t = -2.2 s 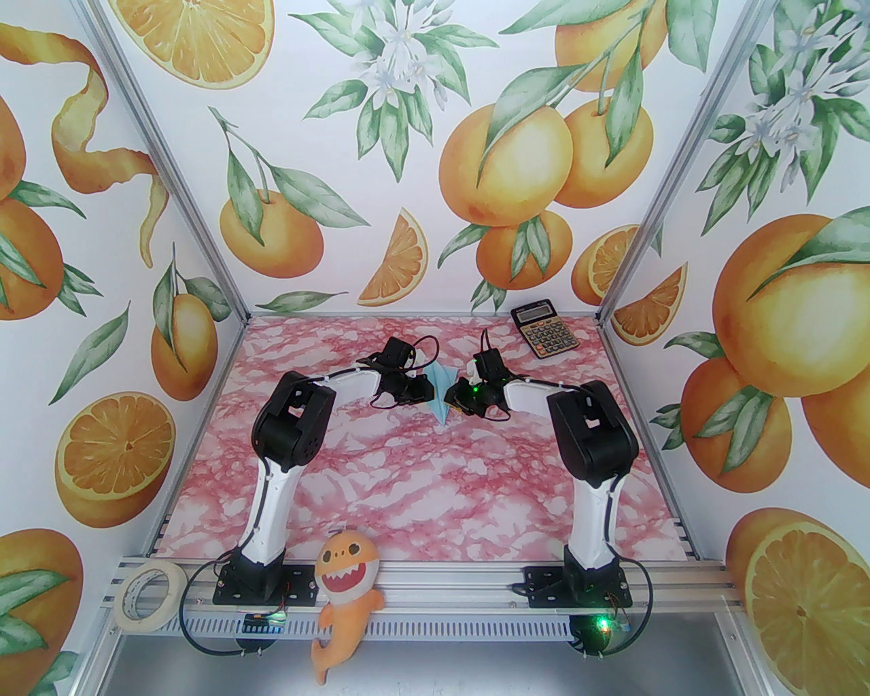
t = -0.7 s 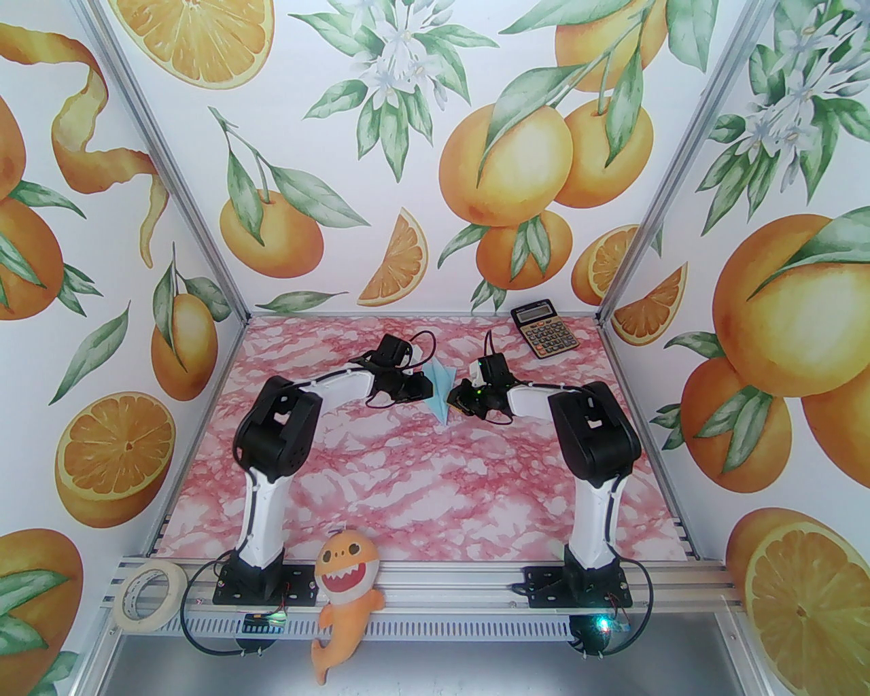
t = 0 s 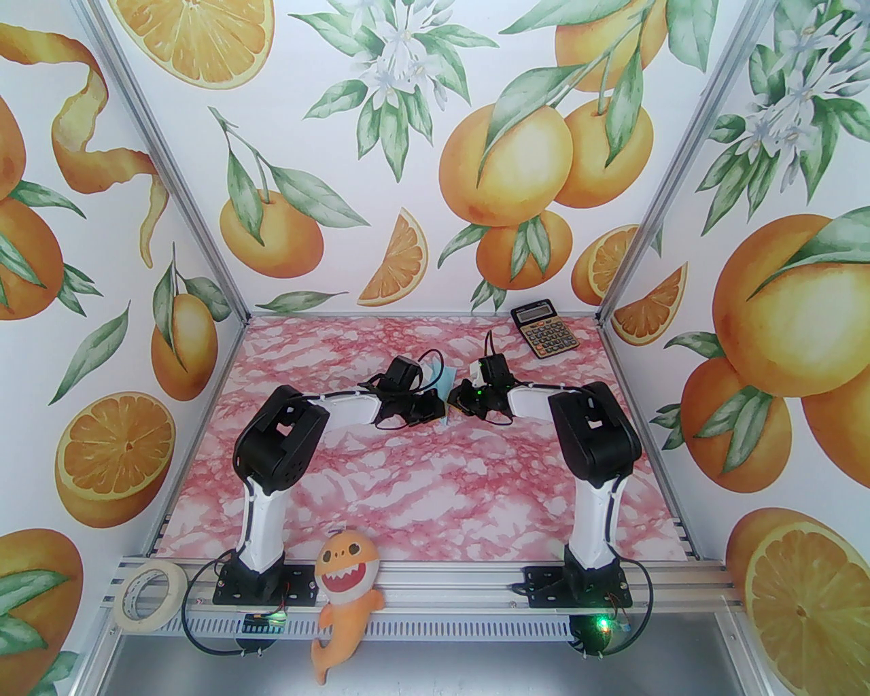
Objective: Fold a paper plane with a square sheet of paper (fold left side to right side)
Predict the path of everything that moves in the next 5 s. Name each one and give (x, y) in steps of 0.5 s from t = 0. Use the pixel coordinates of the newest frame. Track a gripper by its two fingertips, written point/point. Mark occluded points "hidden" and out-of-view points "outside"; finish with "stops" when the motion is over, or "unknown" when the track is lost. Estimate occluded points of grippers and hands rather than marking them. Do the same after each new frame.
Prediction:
left gripper: (443, 415)/(443, 411) (446, 414)/(446, 410) (446, 417)/(446, 413) (446, 419)/(446, 415) (445, 416)/(445, 412) (444, 408)/(444, 403) (444, 404)/(444, 400) (443, 406)/(443, 402) (442, 394)/(442, 390) stops

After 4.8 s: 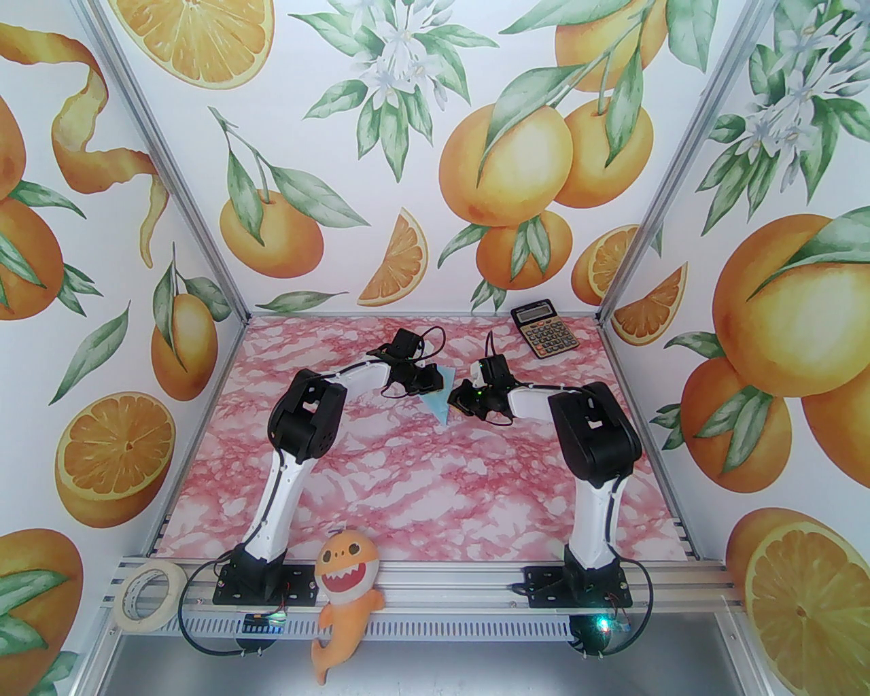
right gripper: (449, 402)/(449, 398) (447, 404)/(447, 400) (436, 401)/(436, 397) (441, 412)/(441, 408) (446, 423)/(446, 419) (451, 438)/(451, 434) (447, 418)/(447, 414) (444, 410)/(444, 406) (444, 417)/(444, 413) stops

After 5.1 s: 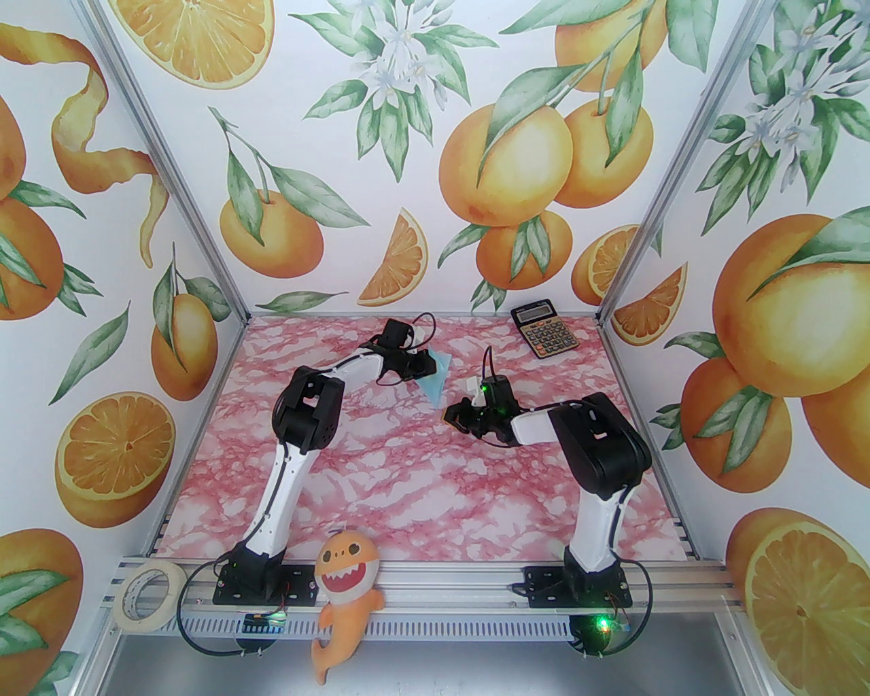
light blue folded paper: (432, 374) (433, 384) (434, 394) stops
left gripper: (435, 372)/(435, 368) (437, 382)/(437, 378) (438, 391)/(438, 387) (438, 393)/(438, 389) (436, 383)/(436, 379) (434, 372)/(434, 368) (430, 376)/(430, 372) (423, 389)/(423, 385) (422, 397)/(422, 393) (430, 396)/(430, 392) (433, 393)/(433, 389)

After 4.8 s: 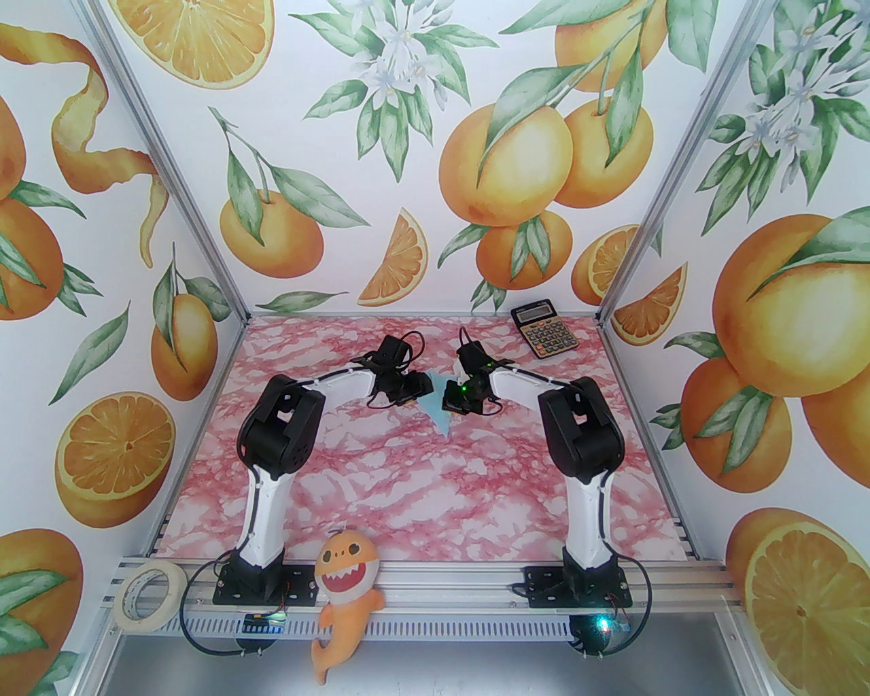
light blue folded paper: (436, 400) (436, 400) (436, 400) (436, 400) (436, 400) (436, 400) (421, 396) (406, 391) (390, 387) (400, 404) (407, 412)
left gripper: (432, 393)/(432, 389) (435, 394)/(435, 390) (435, 396)/(435, 392) (434, 398)/(434, 394) (439, 397)/(439, 393) (439, 398)/(439, 394) (425, 391)/(426, 388) (410, 384)/(412, 382) (396, 377)/(398, 377) (414, 398)/(418, 398) (421, 411)/(424, 410)
right gripper: (443, 409)/(443, 405) (444, 410)/(444, 406) (444, 411)/(444, 406) (444, 411)/(444, 406) (444, 411)/(444, 406) (444, 411)/(444, 406) (460, 404)/(456, 399) (475, 398)/(468, 391) (491, 392)/(480, 383) (496, 393)/(485, 385) (489, 396)/(478, 388)

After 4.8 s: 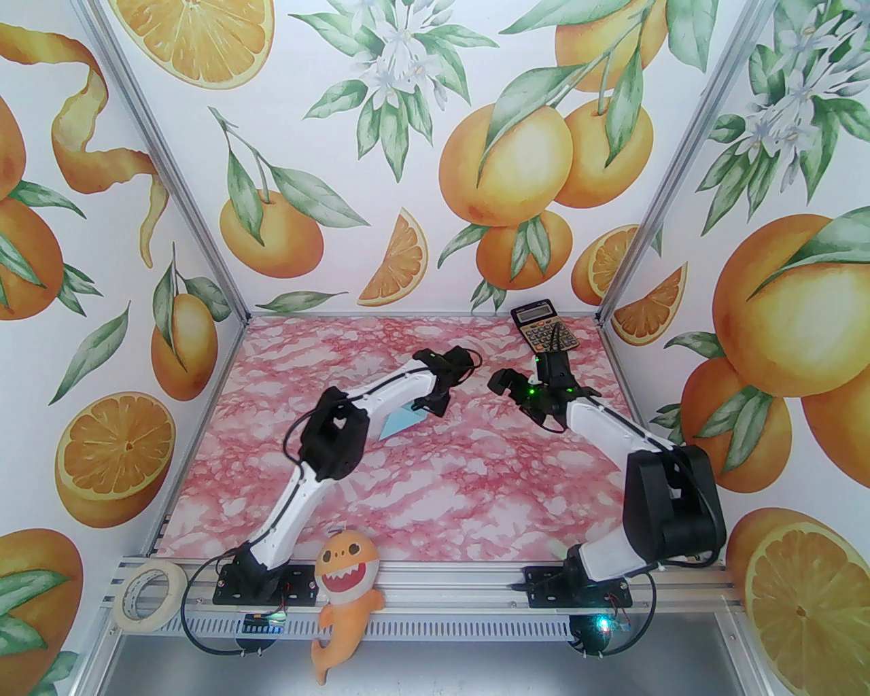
light blue folded paper: (406, 415) (408, 408) (412, 404) (417, 405) stops
left gripper: (426, 411)/(430, 411) (410, 412)/(413, 410) (404, 414)/(405, 410) (407, 416)/(408, 412) stops
right gripper: (499, 394)/(488, 386) (469, 400)/(458, 393) (450, 405)/(439, 398) (445, 407)/(432, 401) (444, 410)/(431, 403) (441, 412)/(432, 406) (436, 413)/(434, 409) (435, 413)/(434, 409) (435, 413)/(434, 409) (434, 411)/(433, 407) (430, 407)/(429, 403)

